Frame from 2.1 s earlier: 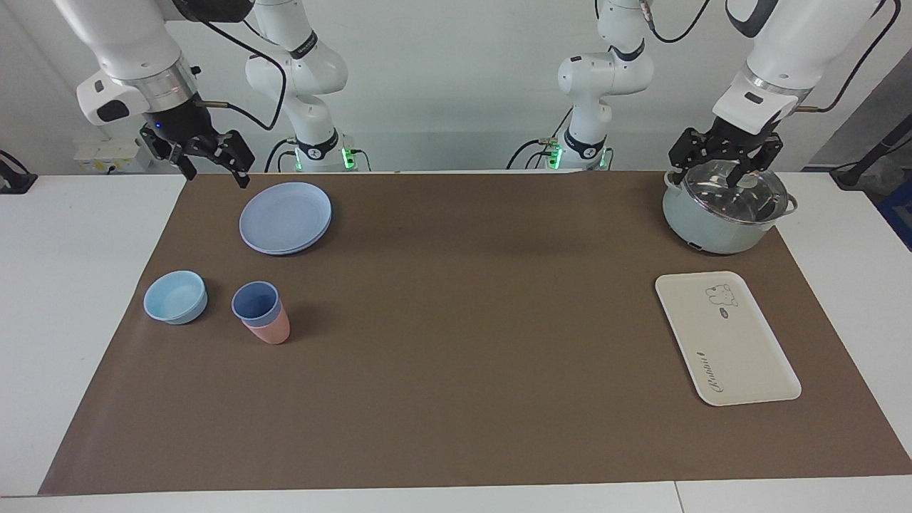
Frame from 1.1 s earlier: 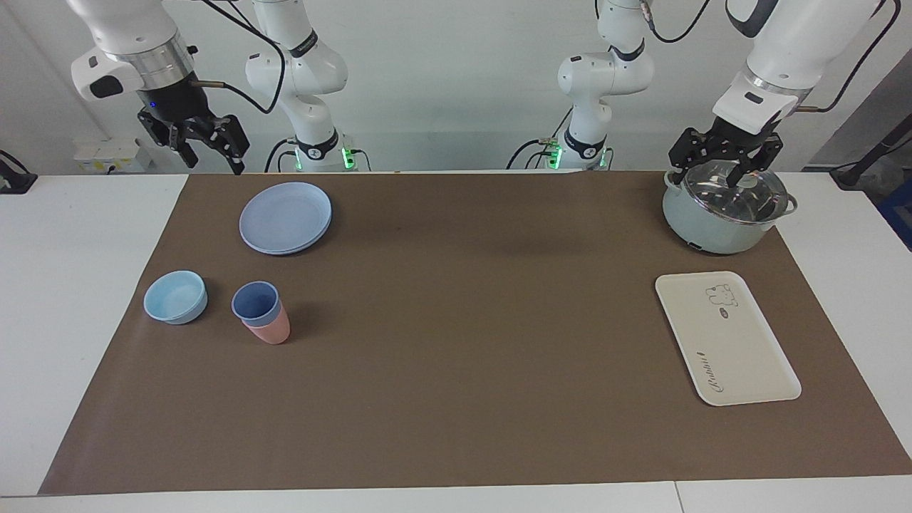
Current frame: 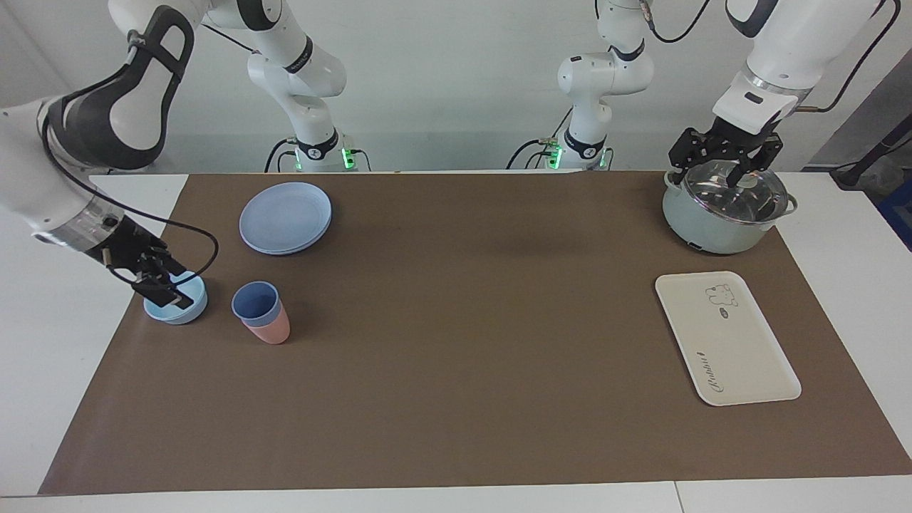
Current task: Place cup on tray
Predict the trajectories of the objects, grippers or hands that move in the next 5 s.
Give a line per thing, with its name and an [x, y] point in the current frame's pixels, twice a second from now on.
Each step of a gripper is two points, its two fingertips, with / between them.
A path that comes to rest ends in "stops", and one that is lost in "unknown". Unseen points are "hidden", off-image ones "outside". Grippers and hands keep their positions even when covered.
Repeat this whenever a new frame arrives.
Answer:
blue cup: [259, 309] [259, 309] [259, 309] [259, 309] [263, 309] [305, 296] [400, 263] [465, 247] [486, 238] stops
pink cup: [265, 319] [265, 319] [265, 319] [265, 319] [268, 319] [306, 307] [398, 277] [460, 261] [481, 253] stops
robot's left gripper: [679, 180]/[730, 182] [679, 180]/[730, 182] [679, 180]/[730, 182] [679, 180]/[730, 182] [679, 180]/[730, 182] [679, 180]/[730, 182] [679, 180]/[730, 182] [679, 180]/[730, 182] [637, 182]/[683, 185] [524, 214]/[556, 212] [509, 228]/[532, 226]
robot's right gripper: [183, 273]/[190, 303] [204, 316]/[201, 352] [237, 317]/[231, 353] [253, 308]/[246, 344] [264, 309]/[257, 345] [301, 302]/[301, 330] [397, 264]/[406, 292] [461, 252]/[467, 280] [477, 244]/[482, 273] stops

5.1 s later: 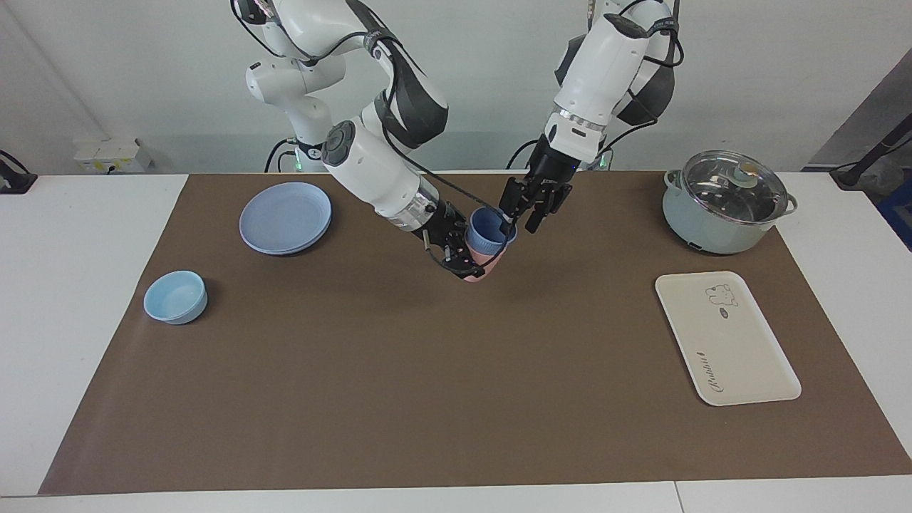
blue cup: [489, 237] [485, 241] [521, 201] [646, 223] [734, 286] [747, 316] [732, 318] stops
pink cup: [483, 252] [479, 256] [478, 257] [399, 284] [310, 306] [274, 315] [261, 321] stops
robot's left gripper: [506, 232]/[529, 230] [507, 232]/[510, 232] [545, 190]/[547, 189] [683, 204]/[684, 203] [785, 285]/[787, 284] [764, 308]/[765, 308] [760, 300]/[788, 298] [730, 239]/[781, 245] [654, 216]/[701, 221] [652, 189]/[701, 192] [672, 165]/[722, 168]
robot's right gripper: [476, 245]/[481, 273] [472, 248]/[477, 277] [472, 248]/[476, 277] [404, 278]/[402, 309] [312, 298]/[301, 329] [282, 310]/[270, 340] [270, 312]/[253, 345] [245, 304]/[235, 335] [192, 288]/[210, 306] [213, 256]/[251, 264] [243, 227]/[287, 228]

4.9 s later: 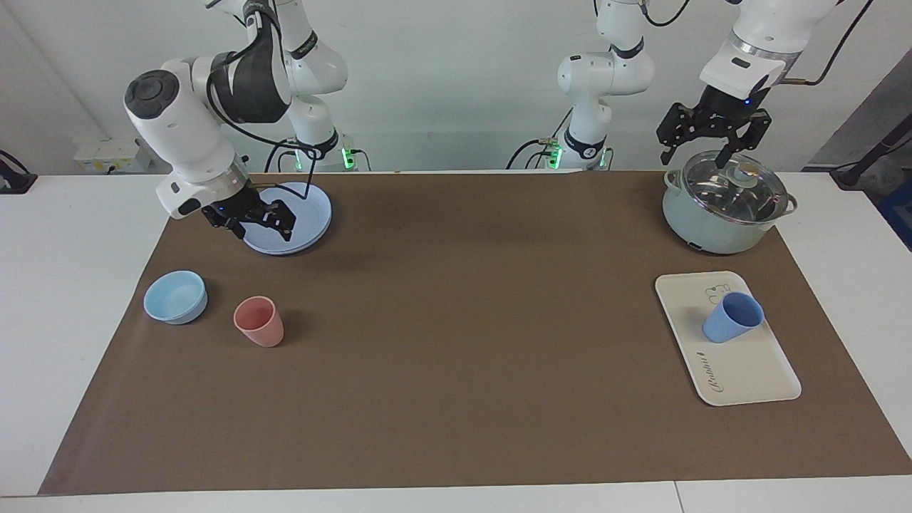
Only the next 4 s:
robot's right gripper: [245, 234]/[288, 236] [226, 197]/[275, 197] stops

